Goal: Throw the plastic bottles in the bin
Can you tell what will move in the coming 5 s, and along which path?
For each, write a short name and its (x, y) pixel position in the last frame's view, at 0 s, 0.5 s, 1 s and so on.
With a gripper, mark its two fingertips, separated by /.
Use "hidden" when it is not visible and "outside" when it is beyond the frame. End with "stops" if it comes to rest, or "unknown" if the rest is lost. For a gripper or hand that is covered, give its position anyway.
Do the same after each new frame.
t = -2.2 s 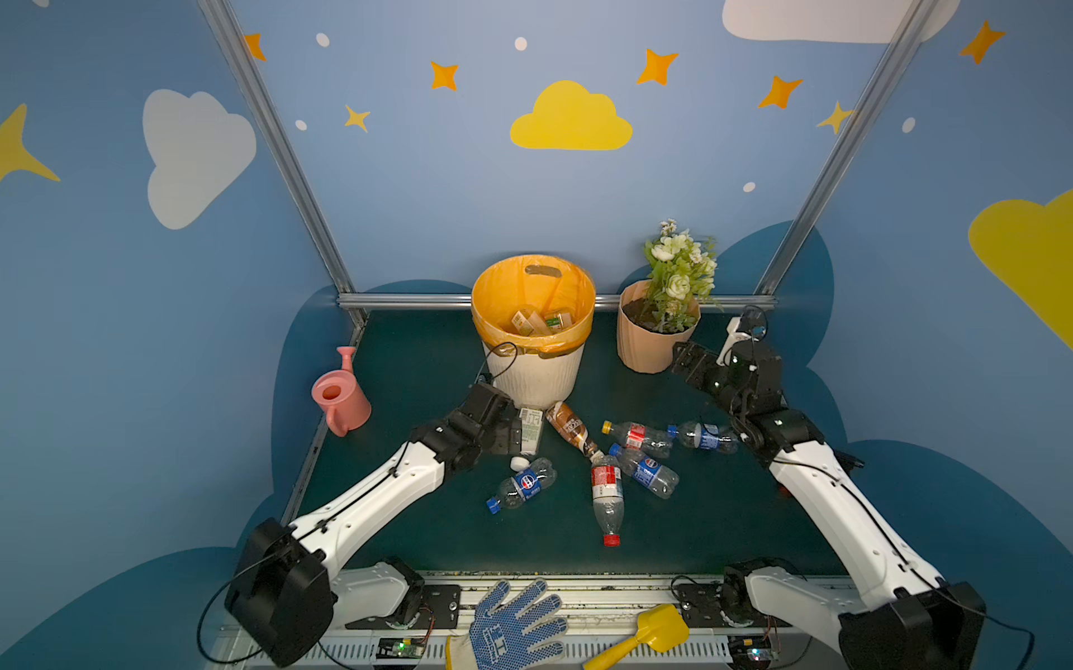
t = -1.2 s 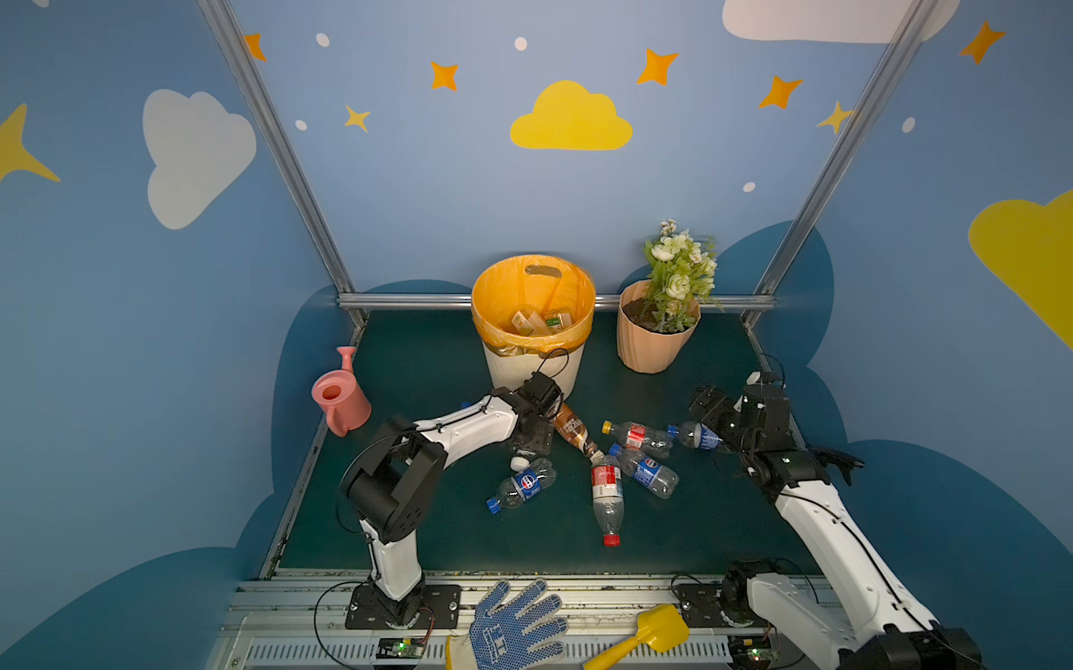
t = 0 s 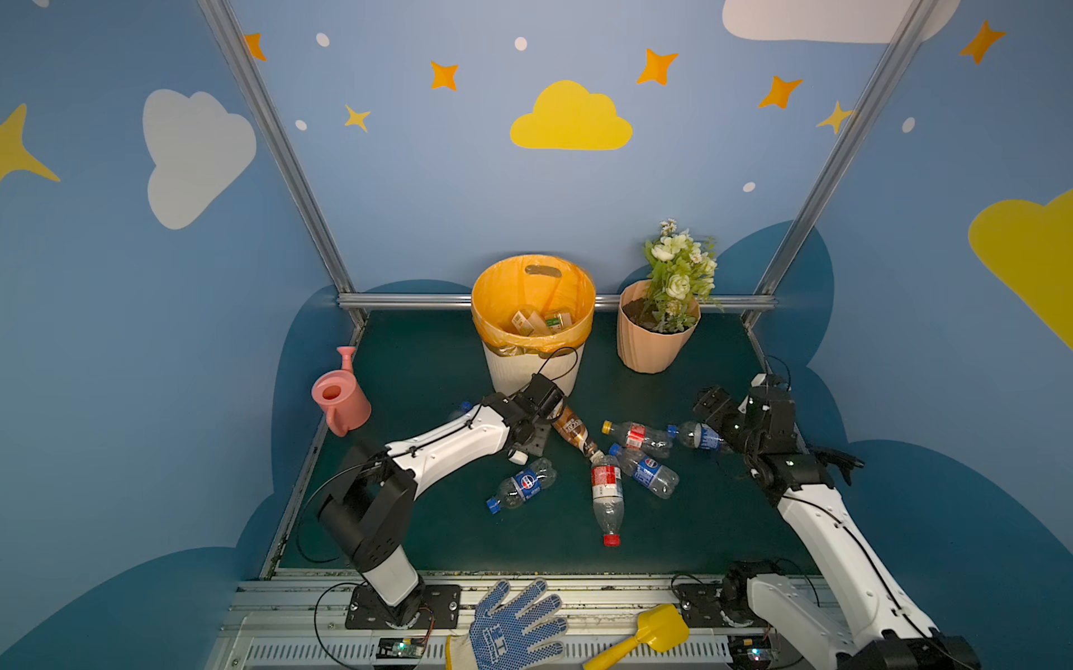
clear bottle with white cap: (528, 429) (543, 394) (508, 298) (518, 263) (531, 328) stops
robot's left gripper: (515, 429)/(538, 439) (518, 397)/(543, 412) (485, 284)/(522, 304) (498, 263)/(536, 277) (423, 212)/(492, 235) (408, 341)/(462, 343) (368, 424)/(414, 403) stops
robot's right gripper: (700, 391)/(729, 416) (701, 390)/(730, 415) (698, 391)/(726, 416) (708, 389)/(737, 414) (705, 382)/(735, 405) (647, 381)/(678, 389) (586, 410)/(612, 403) (570, 448)/(592, 436) (570, 454)/(588, 445) (571, 449)/(581, 444) (570, 439)/(579, 434)

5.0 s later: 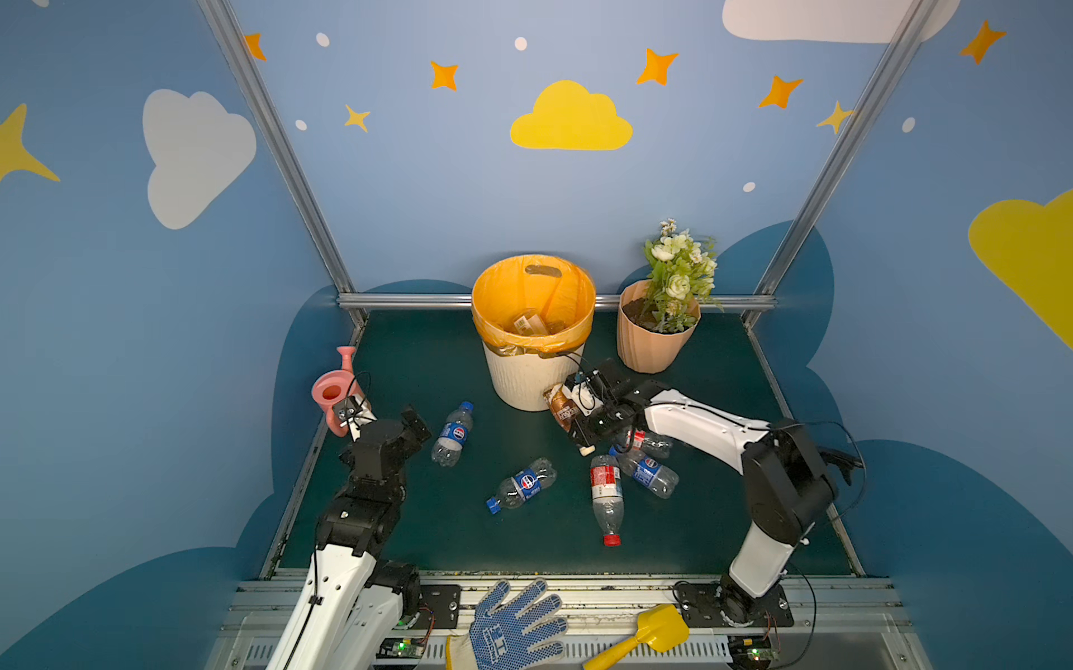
brown coffee bottle: (570, 417) (588, 396) (647, 317) (632, 230) (547, 278) (520, 328) stops
robot's left gripper: (365, 431)/(410, 408) (367, 431)/(411, 408) (374, 427)/(418, 406) (381, 426)/(425, 407) (381, 426)/(426, 409) (397, 412)/(444, 403) (438, 411)/(483, 419) (481, 426)/(517, 453) (500, 455)/(526, 488) (514, 465)/(533, 496) (520, 479)/(530, 497)
robot's right gripper: (570, 438)/(579, 433) (584, 425)/(593, 419) (633, 340)/(646, 333) (634, 239)/(648, 231) (549, 267)/(576, 253) (644, 253)/(685, 236) (662, 350)/(696, 354) (686, 382)/(719, 397) (701, 388)/(732, 407) (708, 392)/(738, 414) (714, 398)/(743, 421)

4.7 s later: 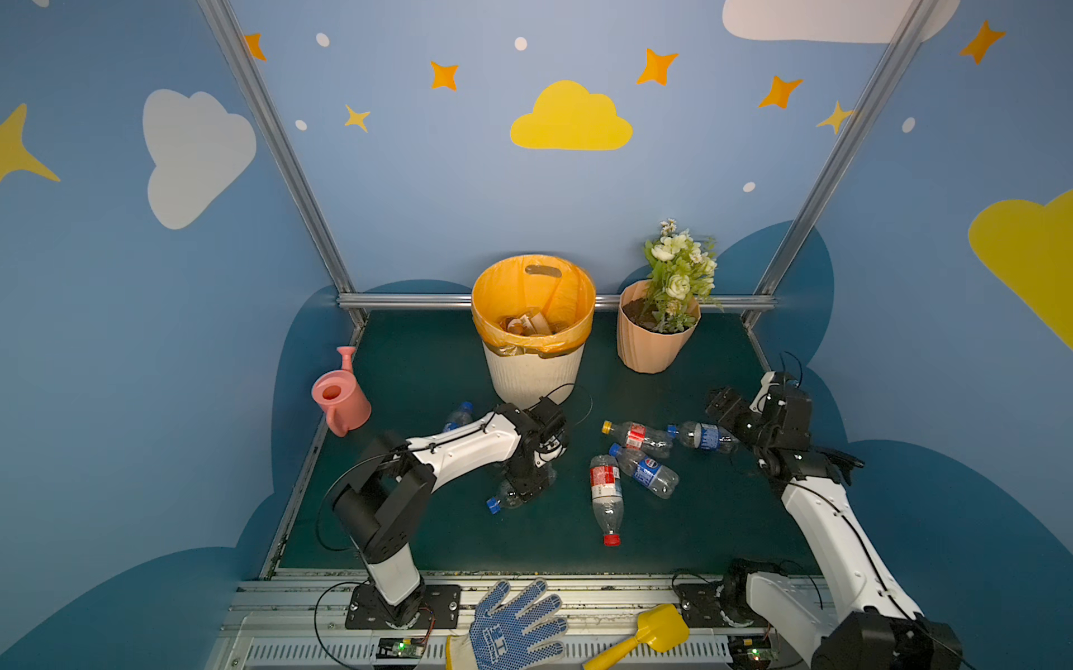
Pepsi bottle with blue cap: (523, 486) (530, 469) (529, 429) (523, 345) (529, 303) (536, 327) hidden hidden hidden hidden hidden
robot's left gripper: (517, 471)/(533, 497) (523, 476)/(532, 492) (528, 422)/(541, 440) (499, 342)/(524, 359) (520, 219)/(556, 242) (518, 227)/(564, 253) (472, 257)/(525, 277) (428, 354)/(477, 357) (392, 407)/(438, 393) stops
robot's right gripper: (711, 393)/(740, 414) (715, 398)/(744, 421) (708, 394)/(734, 416) (693, 391)/(716, 410) (693, 389)/(716, 407) (698, 392)/(723, 410) (693, 399)/(717, 419) (679, 405)/(703, 425) (631, 426)/(659, 435) (602, 480)/(633, 479) (592, 503)/(625, 500)

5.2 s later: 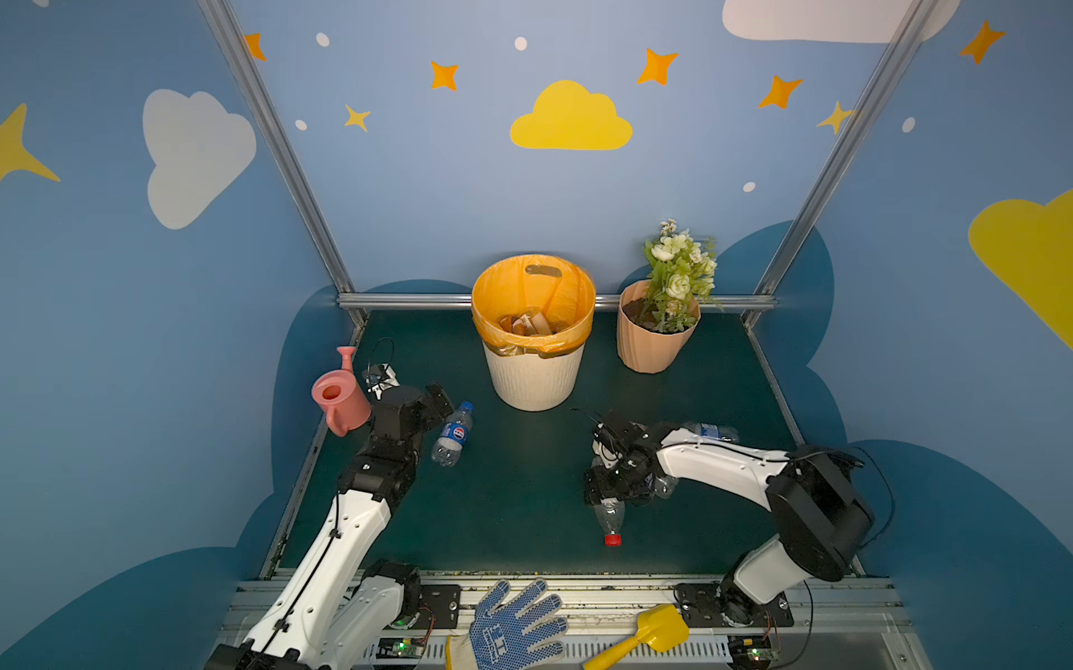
red-label bottle with red cap: (607, 497) (608, 465) (609, 433) (619, 383) (654, 272) (640, 216) (603, 255) (566, 294) (536, 325) stops
robot's left gripper: (395, 404)/(437, 385) (395, 404)/(438, 386) (396, 408)/(438, 389) (396, 419)/(439, 402) (398, 420)/(439, 402) (400, 422)/(442, 405) (399, 421)/(442, 405) (406, 424)/(450, 413) (417, 430)/(459, 423) (427, 433)/(466, 432) (438, 436)/(470, 437)
robot's right gripper: (587, 502)/(618, 498) (585, 496)/(606, 492) (582, 459)/(600, 455) (603, 385)/(623, 381) (638, 262)/(661, 257) (586, 220)/(606, 216) (604, 228)/(640, 220) (651, 318)/(686, 321) (657, 391)/(688, 405) (659, 393)/(689, 409) (664, 394)/(693, 412)

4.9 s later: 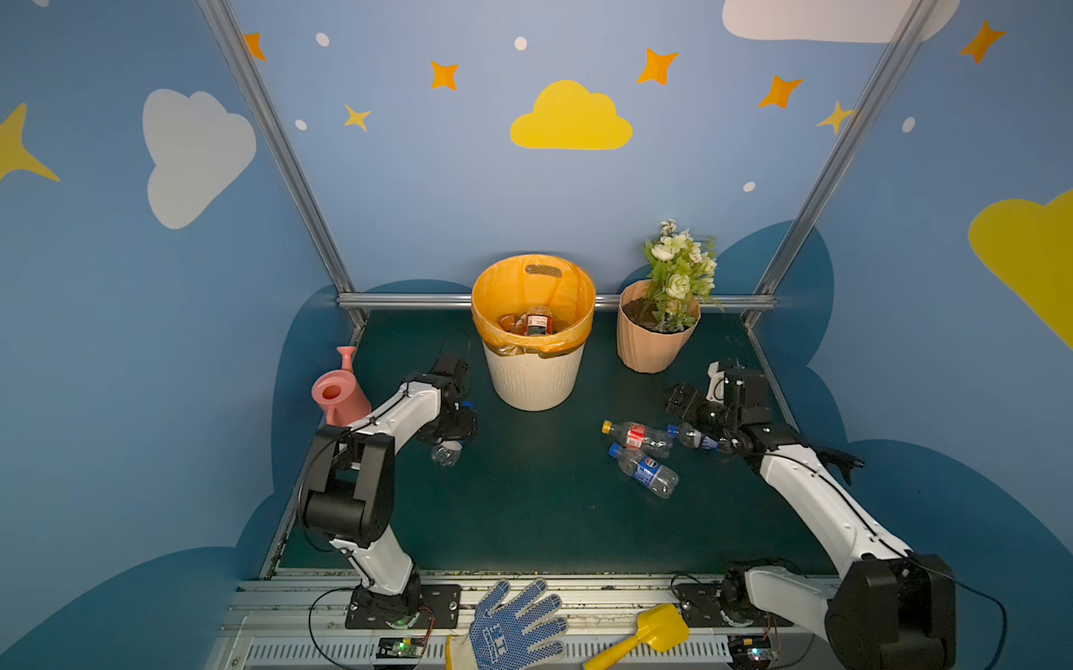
Pepsi bottle with blue cap: (453, 434) (452, 430) (451, 425) (426, 372) (405, 291) (473, 251) (516, 323) stops
robot's left gripper: (436, 436)/(469, 436) (444, 444)/(465, 444) (440, 427)/(459, 427) (418, 384)/(440, 381) (386, 293)/(413, 289) (488, 254)/(518, 257) (475, 259)/(526, 265) (448, 338)/(495, 340) (407, 371)/(452, 358) stops
robot's right gripper: (663, 394)/(693, 412) (665, 394)/(694, 413) (662, 393)/(689, 412) (655, 394)/(681, 412) (653, 389)/(678, 408) (655, 386)/(679, 405) (658, 385)/(683, 404) (657, 406)/(684, 423) (636, 447)/(666, 456) (621, 476)/(653, 476) (612, 487)/(639, 479)

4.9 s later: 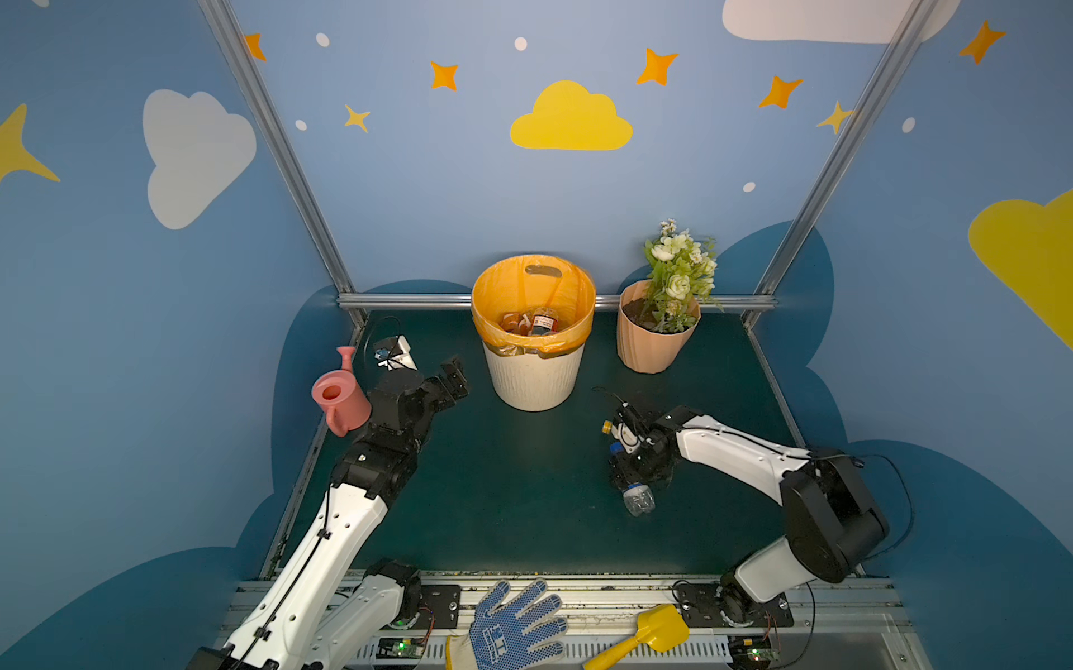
blue-label water bottle: (630, 481) (624, 475) (614, 457) (591, 388) (569, 319) (539, 288) (515, 304) stops
robot's left gripper: (413, 373)/(457, 360) (411, 376)/(455, 363) (409, 376)/(453, 363) (412, 394)/(456, 381) (415, 402)/(458, 389) (416, 404)/(459, 393) (425, 395)/(470, 391) (434, 391)/(481, 392) stops
robot's right gripper: (613, 486)/(641, 478) (615, 495)/(636, 486) (609, 466)/(625, 461) (631, 358)/(645, 356) (619, 237)/(633, 235) (566, 264)/(595, 263) (663, 287)/(697, 288) (661, 388)/(691, 397) (641, 421)/(667, 431) (623, 434)/(648, 441) (612, 445)/(641, 448)

